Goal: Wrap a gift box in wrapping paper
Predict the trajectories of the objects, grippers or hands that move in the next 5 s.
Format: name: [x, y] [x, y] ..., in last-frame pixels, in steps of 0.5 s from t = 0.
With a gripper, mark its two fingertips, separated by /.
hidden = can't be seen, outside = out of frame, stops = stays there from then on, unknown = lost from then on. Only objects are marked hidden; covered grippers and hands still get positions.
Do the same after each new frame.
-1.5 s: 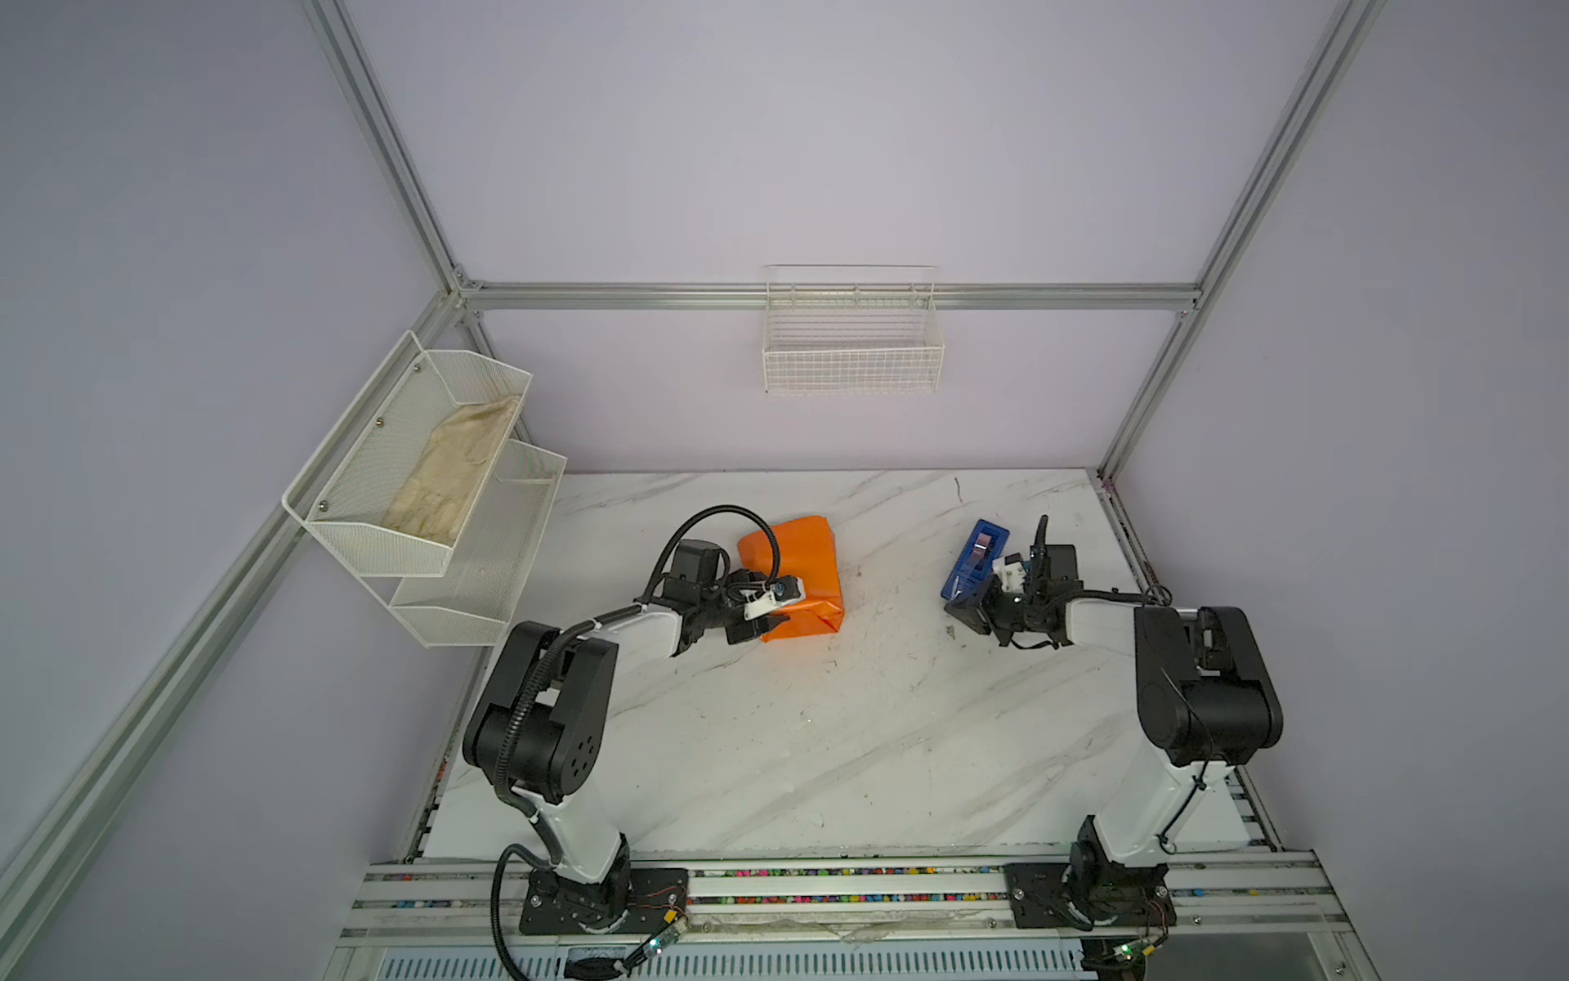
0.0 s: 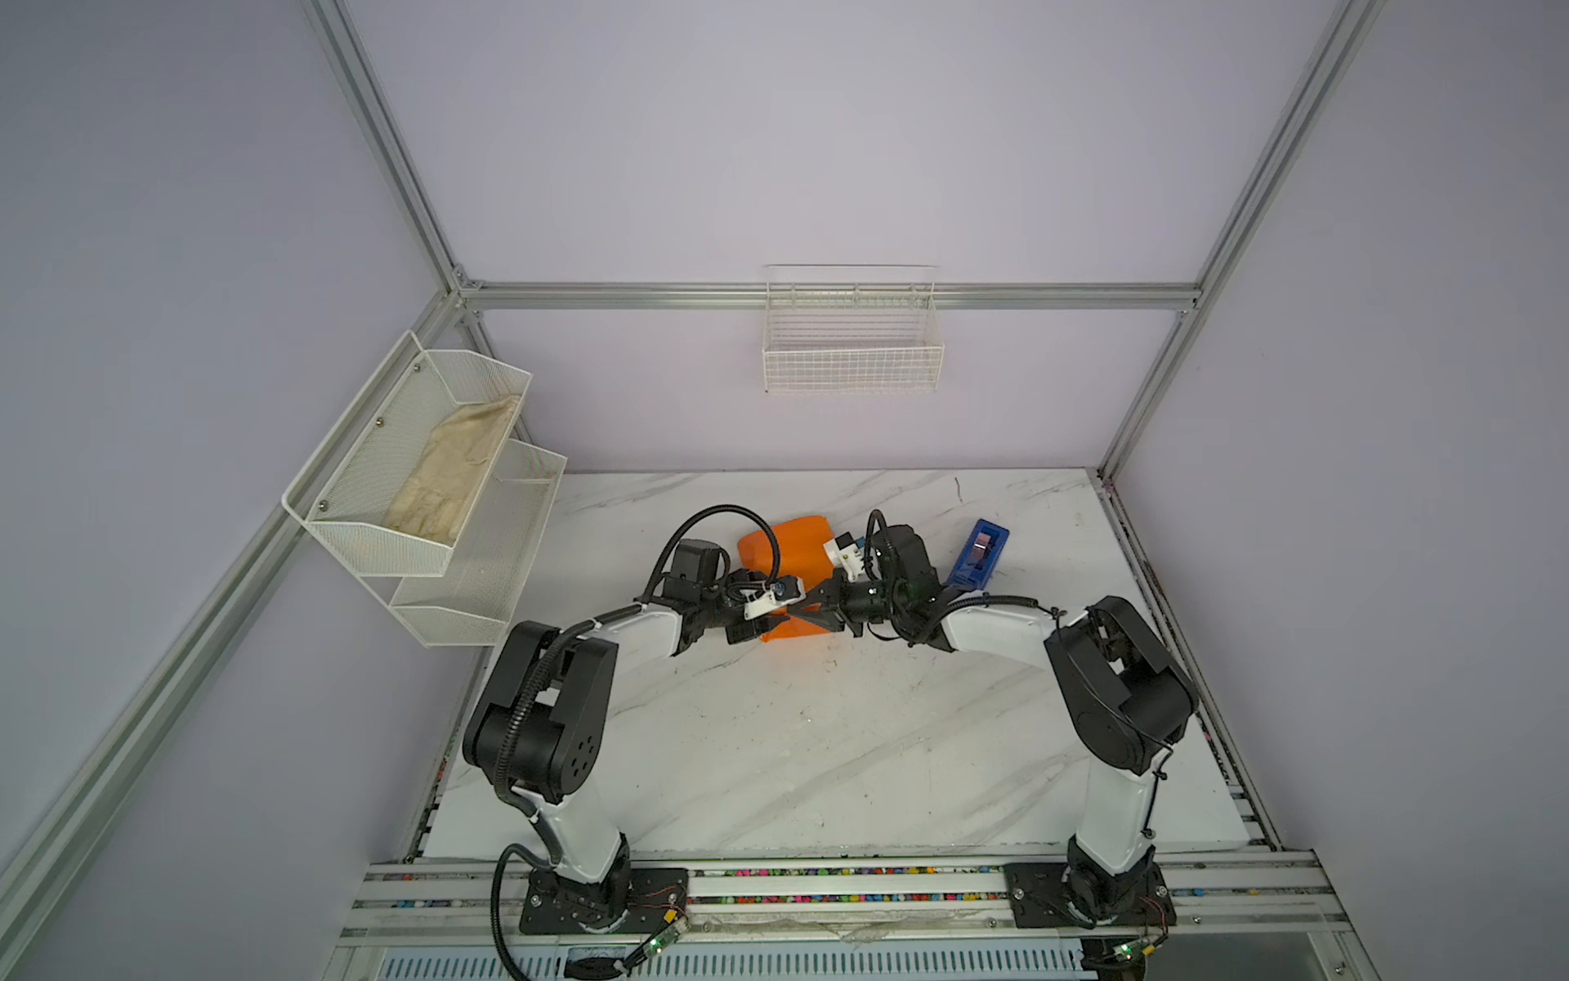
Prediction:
robot's right gripper: [789, 609]/[790, 610] [792, 610]/[792, 611] [794, 615]/[794, 616] [788, 607]/[797, 616] [786, 599]/[800, 615] [798, 602]/[814, 619] [824, 640]/[827, 642] [807, 627]/[807, 628] [820, 602]/[821, 603] [803, 598]/[805, 600] [802, 612]/[803, 613]

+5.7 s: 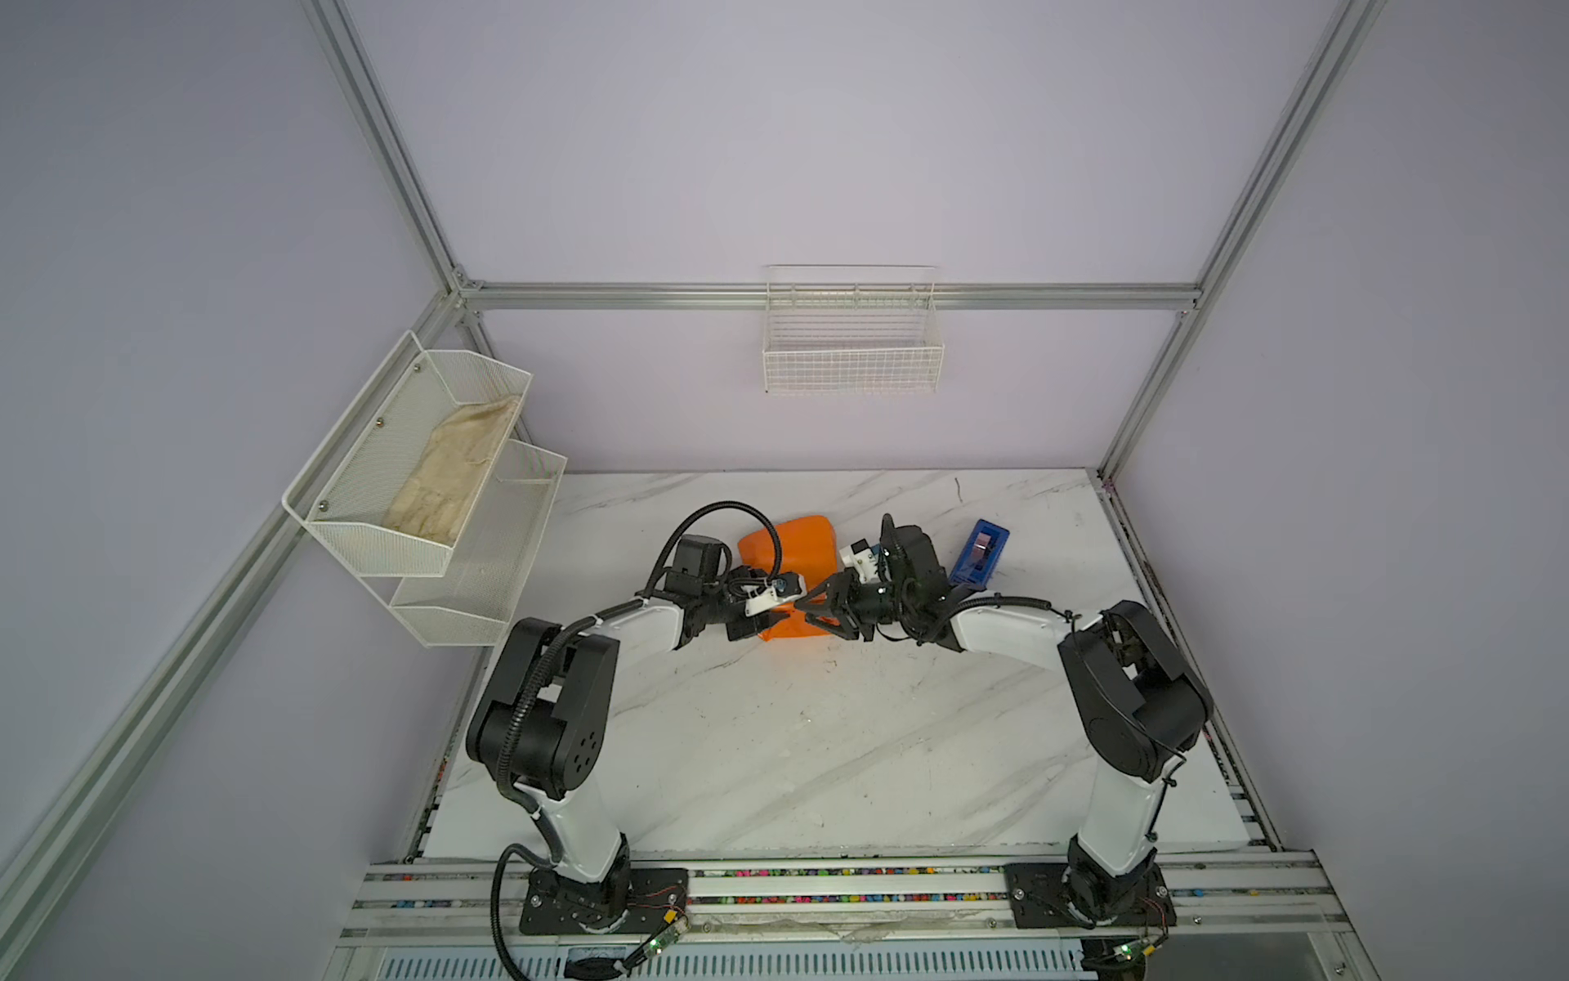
robot's right gripper: [795, 605]/[805, 618] [795, 608]/[796, 609] [797, 600]/[797, 601] [795, 614]/[796, 615] [799, 633]/[799, 634] [800, 640]/[801, 642] [809, 632]/[809, 633] [835, 602]/[836, 602] [836, 660]/[836, 658] [834, 664]/[834, 663] [828, 644]/[828, 642]

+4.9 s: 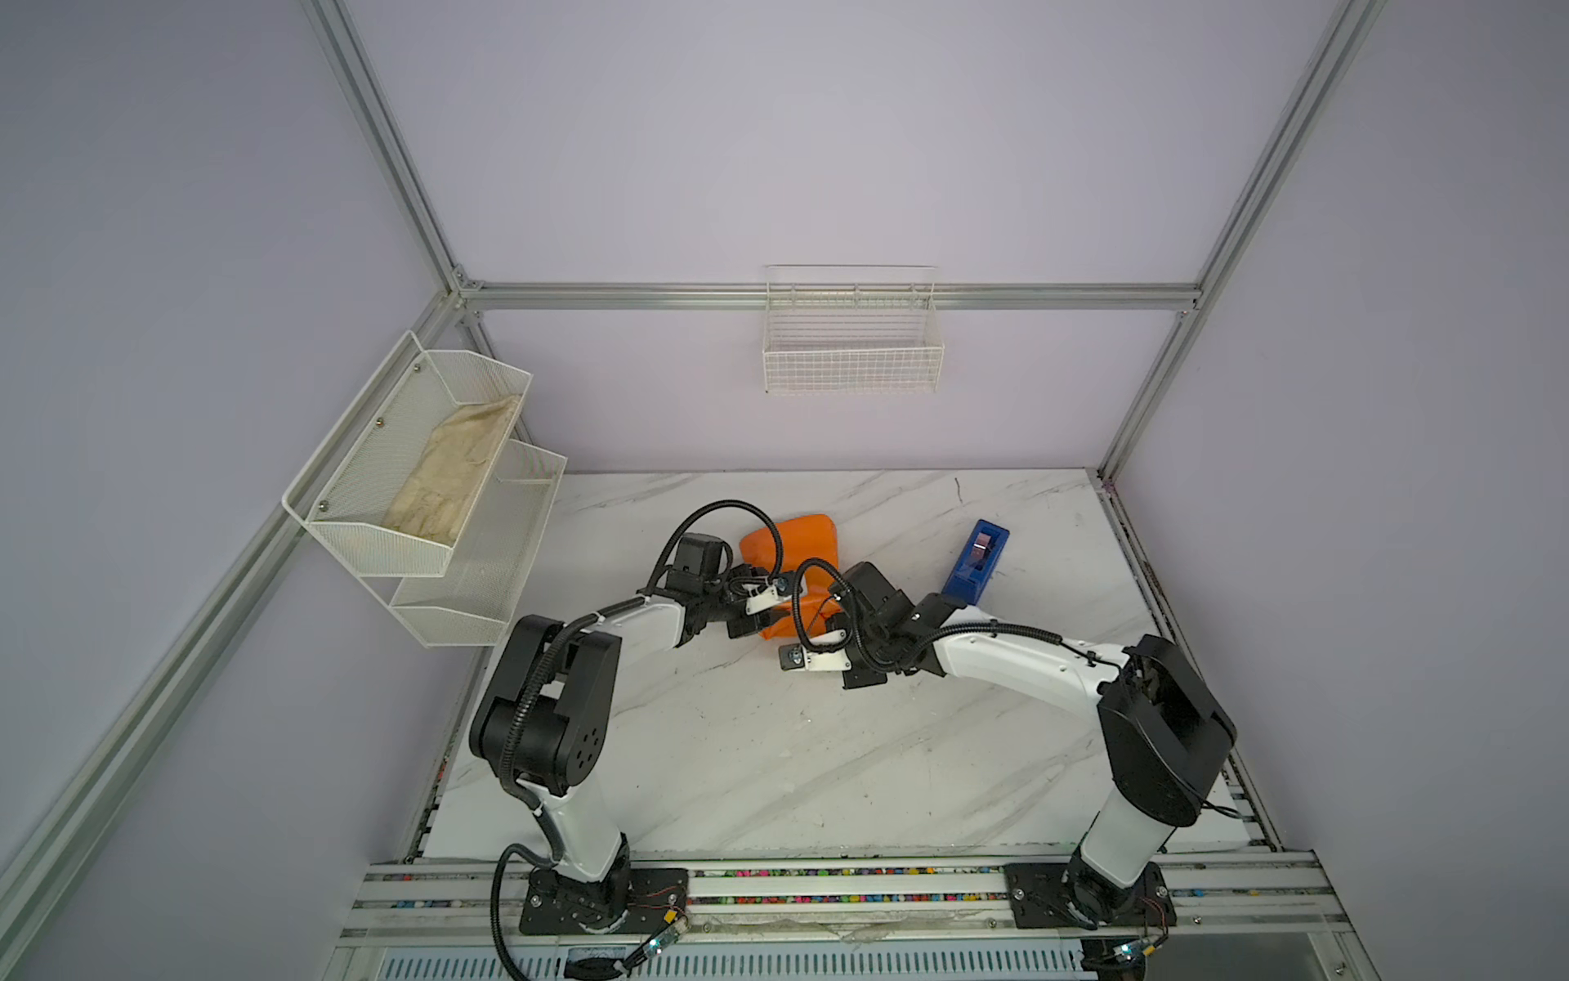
robot's right gripper: [827, 658]/[827, 657] [823, 615]/[823, 614] [822, 603]/[822, 602] [916, 546]/[916, 546] [850, 561]/[850, 562] [803, 565]/[803, 566] [792, 605]/[792, 606] [793, 610]/[793, 611] [794, 618]/[794, 619] stops

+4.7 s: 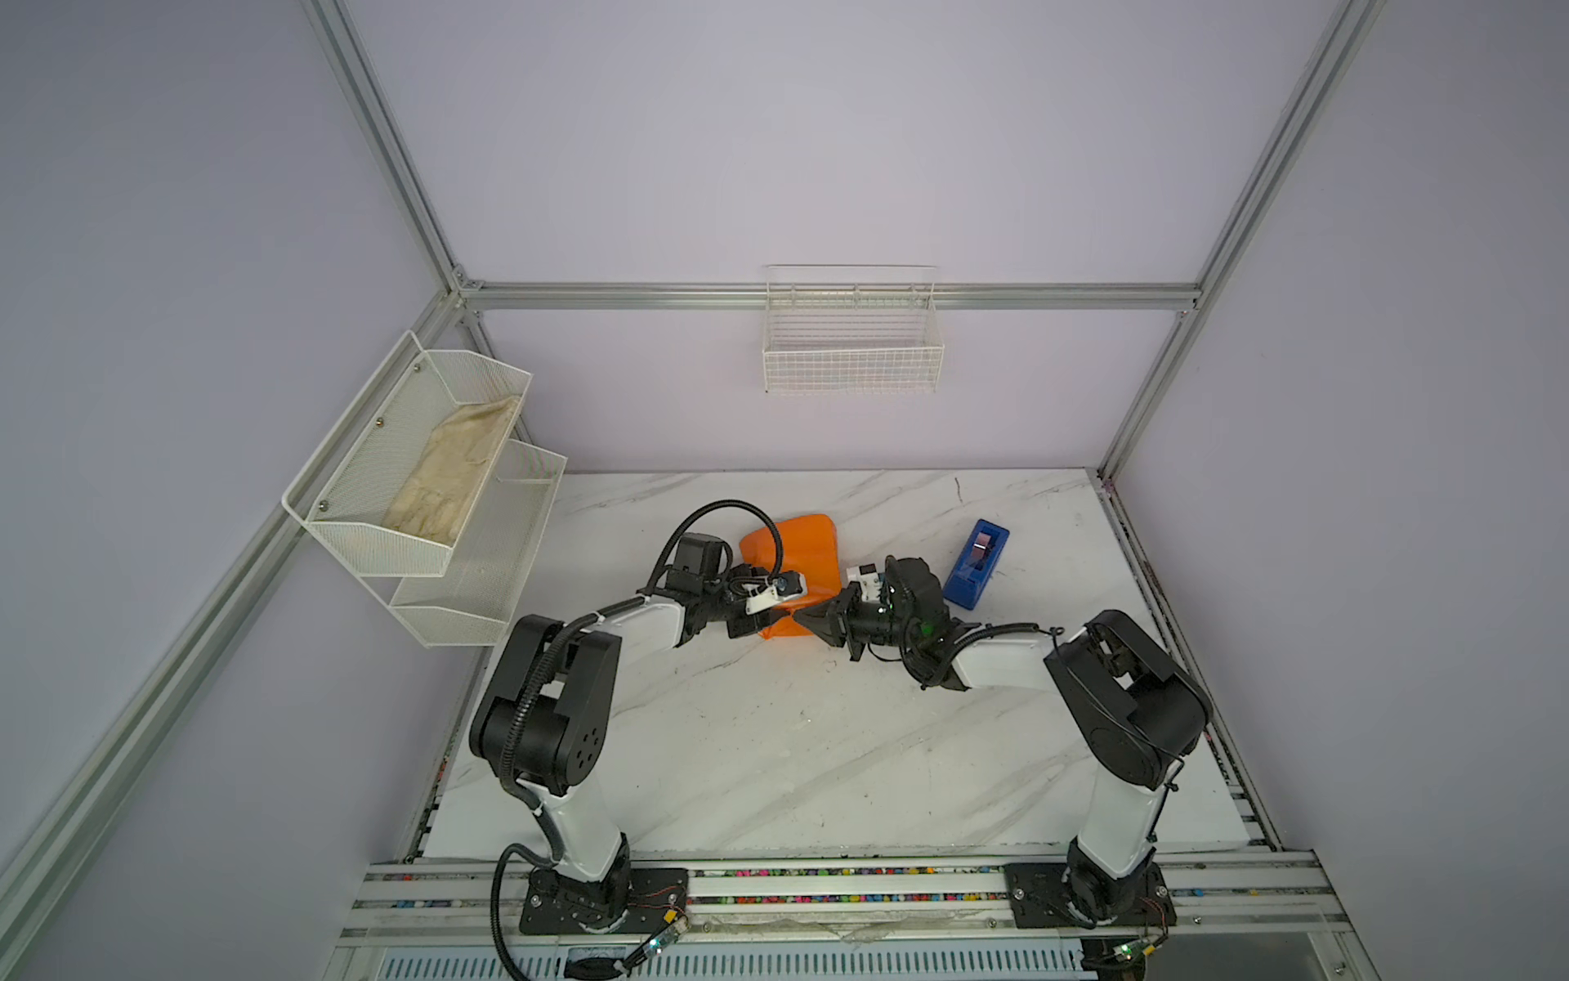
robot's right gripper: [795, 617]/[795, 618] [796, 629]/[797, 630] [793, 632]/[793, 633] [793, 614]/[796, 623] [794, 606]/[803, 636] [802, 611]/[809, 632] [796, 613]/[797, 614] [788, 596]/[788, 597] [802, 582]/[802, 583] [793, 574]/[794, 575] [789, 584]/[790, 585]

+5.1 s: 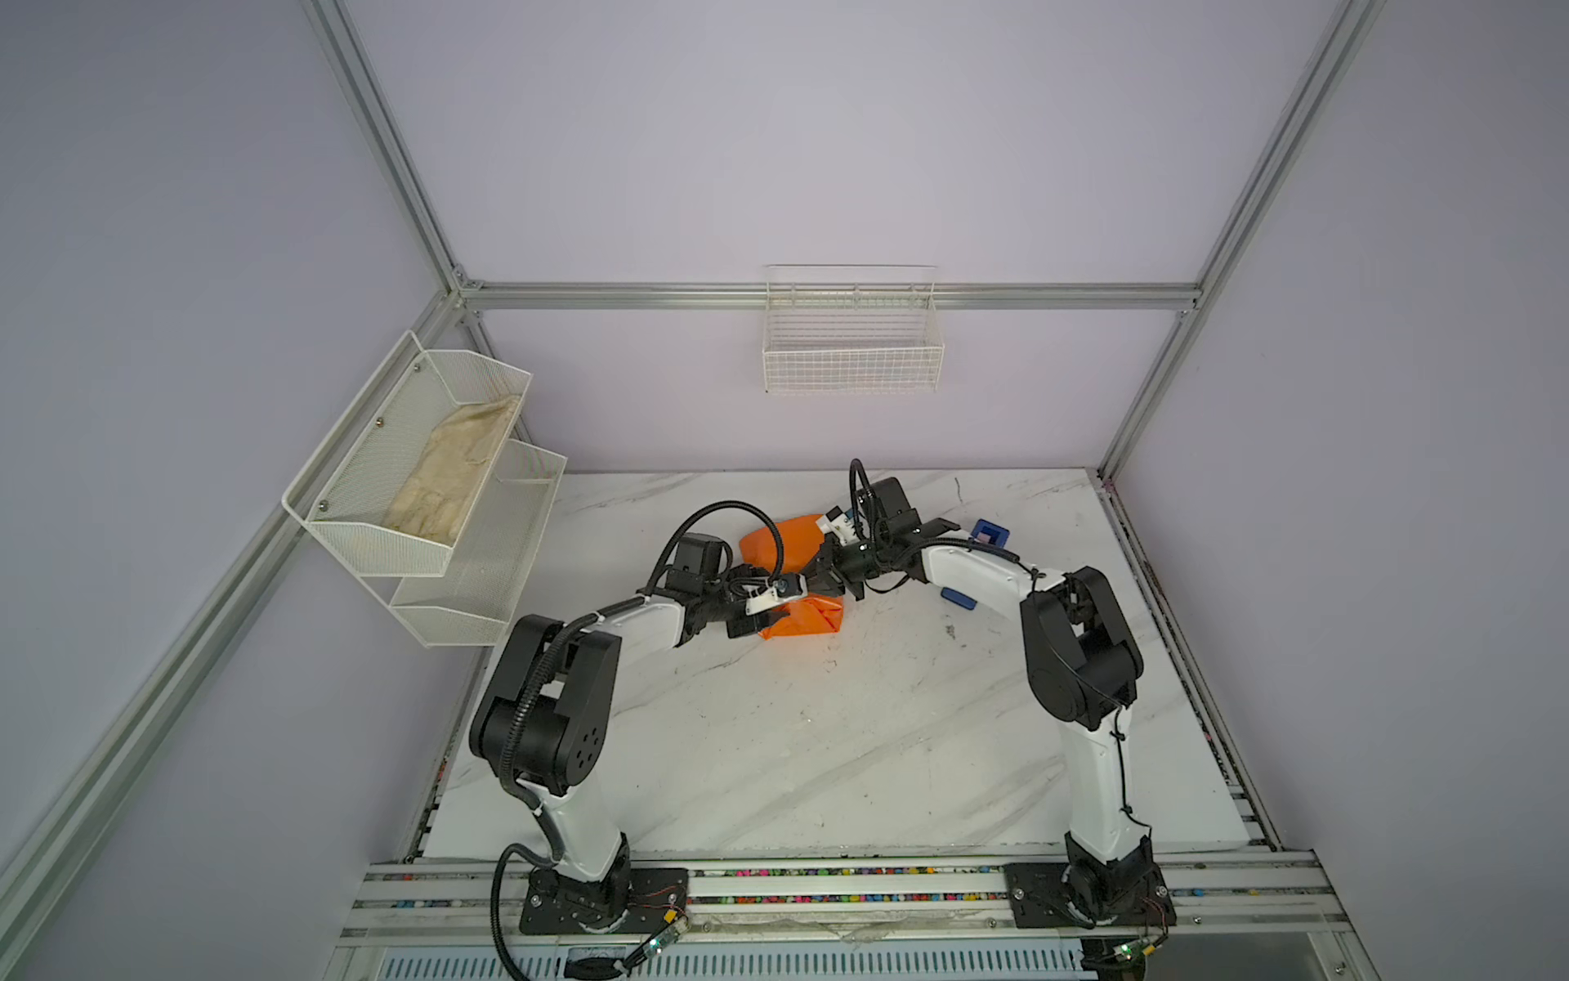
orange-wrapped gift box: [794, 576] [794, 576] [794, 576] [793, 576] [791, 577] [789, 576] [783, 573] [778, 597] [807, 645] [811, 660] [811, 657]
robot's left gripper: [782, 589]/[786, 614] [782, 589]/[786, 614] [781, 590]/[785, 613] [781, 590]/[785, 613] [780, 588]/[785, 614] [751, 559]/[773, 590] [723, 547]/[756, 563] [744, 557]/[767, 569] [807, 595]/[818, 614] [798, 574]/[814, 598] [747, 536]/[778, 561]
robot's right gripper: [789, 586]/[790, 586] [788, 593]/[789, 593] [827, 593]/[828, 593] [797, 610]/[797, 611] [802, 627]/[803, 628] [841, 539]/[855, 551] [814, 578]/[828, 587] [757, 647]/[768, 653] [899, 552]/[915, 570] [873, 645]/[886, 668] [848, 632]/[848, 633]

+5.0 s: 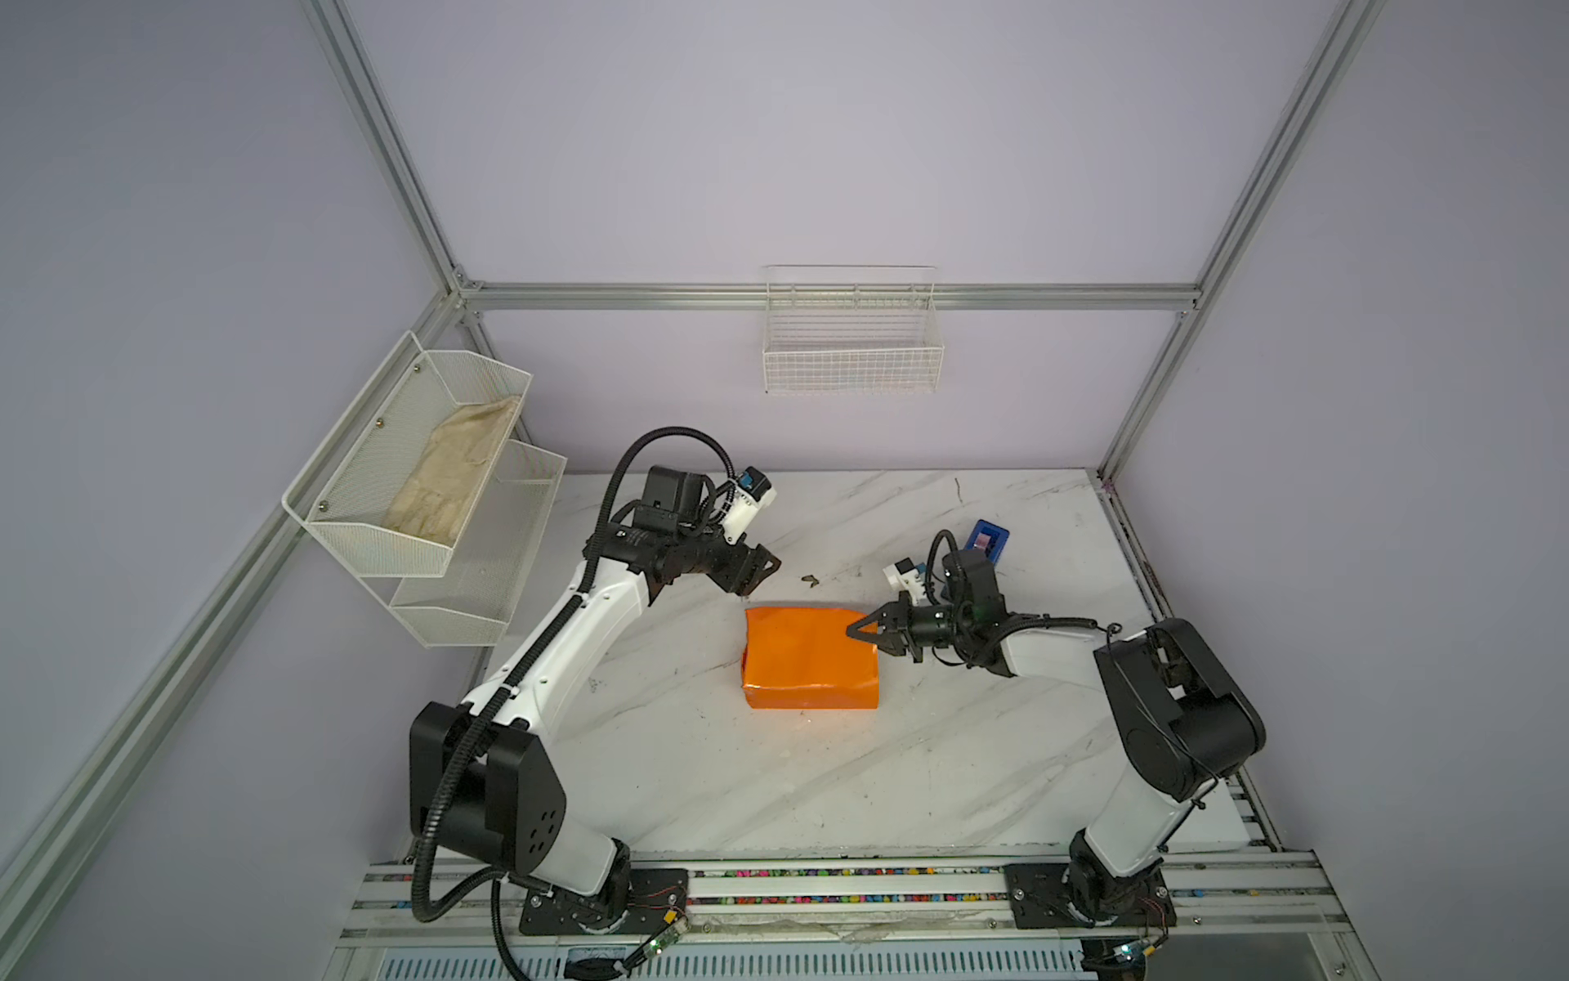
orange-wrapped gift box: [811, 657] [875, 606] [846, 630] [834, 633] [823, 635] [811, 638] [814, 636] [814, 636] [814, 633] [807, 630] [794, 635]
robot's left gripper: [747, 536]/[778, 561] [728, 561]/[762, 577] [770, 653]/[783, 652] [753, 671]/[766, 670] [714, 669]/[729, 666] [707, 647]/[723, 645] [712, 648]/[728, 646] [720, 642]/[735, 640] [741, 621]/[752, 619] [762, 625]/[771, 623] [735, 638]/[748, 635]
robot's right gripper: [848, 632]/[848, 633] [859, 576]/[860, 576] [830, 633]/[831, 633] [785, 616]/[802, 615] [814, 586]/[815, 586] [801, 644]/[802, 644] [793, 620]/[795, 620] [798, 618]/[799, 617] [927, 582]/[928, 583] [857, 661]/[858, 661] [841, 648]/[842, 648]

